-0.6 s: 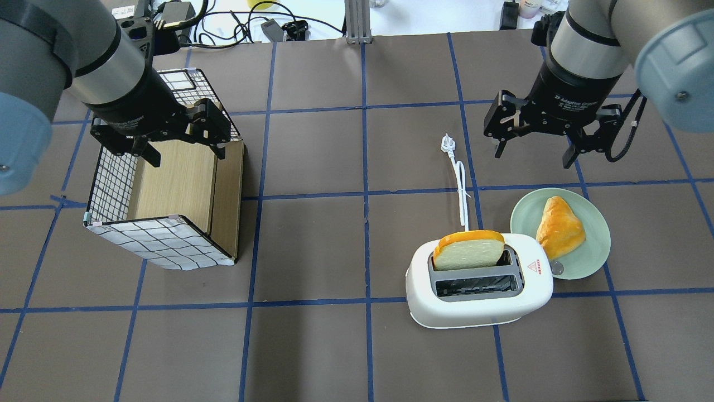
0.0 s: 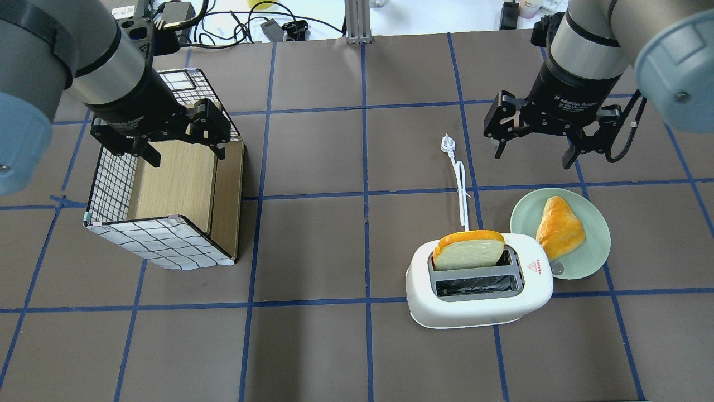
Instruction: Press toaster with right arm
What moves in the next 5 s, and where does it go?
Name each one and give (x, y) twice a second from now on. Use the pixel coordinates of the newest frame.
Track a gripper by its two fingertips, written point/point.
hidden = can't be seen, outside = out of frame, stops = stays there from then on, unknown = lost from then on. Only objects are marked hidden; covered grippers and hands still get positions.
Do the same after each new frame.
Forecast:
robot's right gripper: (500, 154)/(563, 163) (500, 154)/(563, 164) (500, 156)/(563, 166) (500, 156)/(562, 166) (502, 155)/(564, 164) (502, 154)/(563, 161) (518, 157)/(561, 160) (568, 165)/(571, 165) (582, 177)/(582, 177) (580, 209)/(580, 209) (566, 250)/(567, 250)

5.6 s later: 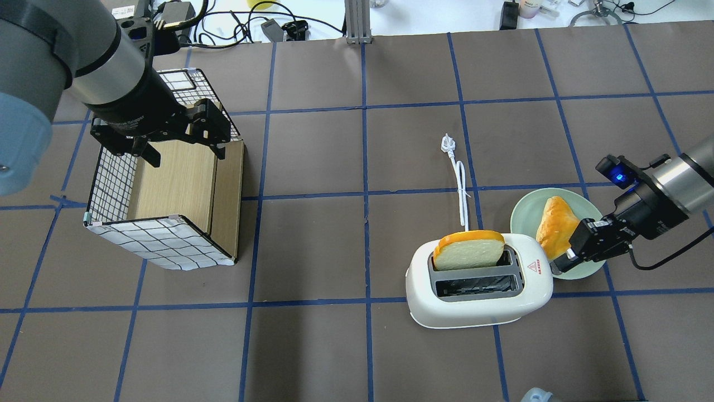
robot's right gripper: (559, 266)/(559, 266) (558, 267)/(558, 267) (554, 268)/(554, 268) (552, 269)/(553, 269) (553, 269)/(553, 269) (559, 266)/(559, 266) (590, 247)/(590, 247) (619, 209)/(648, 220) (627, 166)/(683, 182) (579, 151)/(641, 160) (521, 150)/(586, 157)

